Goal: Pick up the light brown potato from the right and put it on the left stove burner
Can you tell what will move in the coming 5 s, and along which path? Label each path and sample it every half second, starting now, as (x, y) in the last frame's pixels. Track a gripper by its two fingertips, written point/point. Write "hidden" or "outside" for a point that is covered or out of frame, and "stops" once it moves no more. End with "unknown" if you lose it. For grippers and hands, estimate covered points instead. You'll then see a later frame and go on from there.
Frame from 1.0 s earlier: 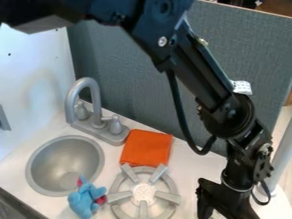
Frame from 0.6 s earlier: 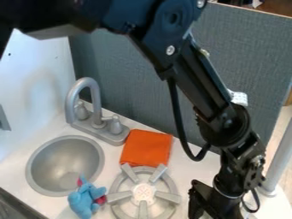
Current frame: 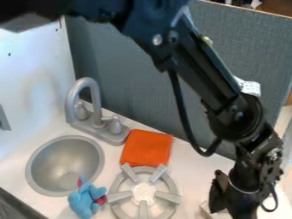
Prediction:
light brown potato: hidden hidden hidden hidden hidden (205, 214) (164, 193) (152, 185) (153, 188) (146, 189) (139, 189)
black robot gripper: (213, 212)/(240, 217) (208, 212)/(235, 217) (214, 216)/(238, 217) (219, 217)/(241, 217) outside (197, 213)/(216, 217) (154, 192)/(172, 203) (142, 184)/(160, 194) (143, 187)/(161, 197) (133, 186)/(155, 196) (123, 185)/(148, 195)

